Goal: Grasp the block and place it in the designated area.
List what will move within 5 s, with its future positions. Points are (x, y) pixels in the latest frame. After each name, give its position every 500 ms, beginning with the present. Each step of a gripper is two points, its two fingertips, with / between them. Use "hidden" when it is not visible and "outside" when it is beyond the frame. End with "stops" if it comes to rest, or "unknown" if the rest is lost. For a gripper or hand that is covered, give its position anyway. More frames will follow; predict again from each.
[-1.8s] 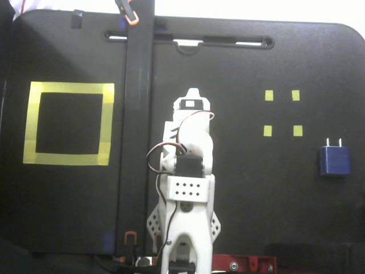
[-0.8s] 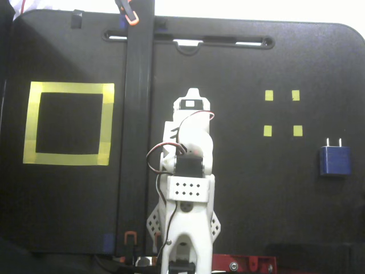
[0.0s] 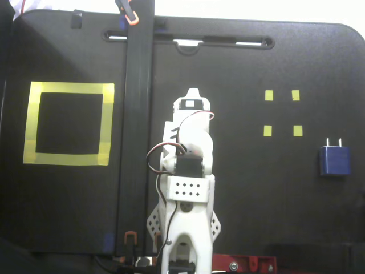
gripper: (194, 91)/(194, 91) (194, 91)/(194, 91) (195, 84)/(195, 84) (198, 46)/(198, 46) (199, 32)/(199, 32) (211, 35)/(211, 35) (282, 70)/(282, 70) (335, 124)/(335, 124) (344, 135)/(344, 135) outside outside

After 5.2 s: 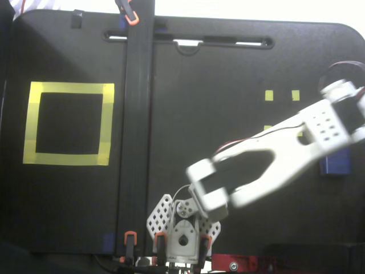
gripper: (362, 124)/(362, 124) (354, 143)/(354, 143) (356, 149)/(356, 149) (353, 153)/(353, 153) (356, 149)/(356, 149) (355, 149)/(355, 149) (360, 147)/(331, 148) outside/(306, 148) outside/(308, 153) (361, 158)/(304, 158) (358, 162)/(302, 161)

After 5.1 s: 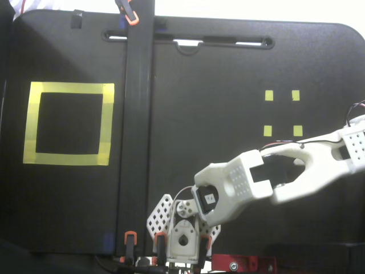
gripper: (360, 161)/(304, 161) (357, 165)/(302, 163) (355, 165)/(301, 164) (354, 163)/(301, 162) (349, 163)/(320, 163) (347, 164)/(319, 163) (346, 159)/(318, 157) (351, 145)/(322, 142) (352, 141)/(322, 137) (344, 127)/(314, 123) (310, 95)/(280, 89)

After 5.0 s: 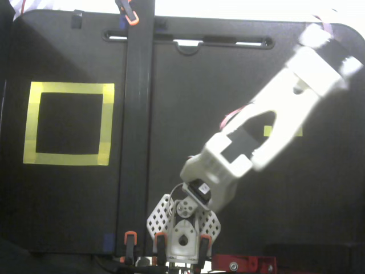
blue plug charger block: hidden hidden hidden (141, 70) (91, 92) (74, 104) (73, 111) (74, 118) (76, 120) stops
gripper: (310, 95)/(280, 89) (254, 66)/(225, 60) (203, 58)/(175, 53) (155, 63)/(126, 59) (109, 89)/(79, 85) (92, 104)/(62, 101) (89, 106)/(61, 104) (90, 117)/(64, 116) (94, 120)/(68, 119) (93, 113)/(42, 112) (91, 108)/(35, 107)

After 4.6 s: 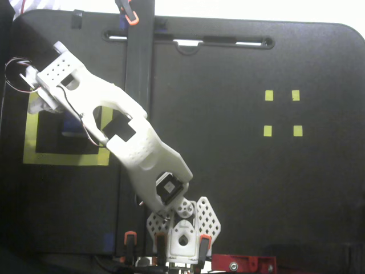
gripper: (92, 111)/(38, 111) (90, 105)/(32, 103) (89, 99)/(25, 95) (90, 97)/(85, 96) (86, 94)/(86, 94) (87, 84)/(87, 84) (104, 74)/(104, 74) (183, 50)/(183, 50) (206, 50)/(206, 50) (208, 42)/(208, 42) (204, 44)/(204, 44)

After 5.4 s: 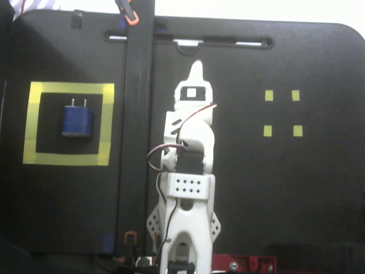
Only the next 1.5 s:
gripper: (199, 63)/(199, 63) (196, 90)/(196, 90) stops

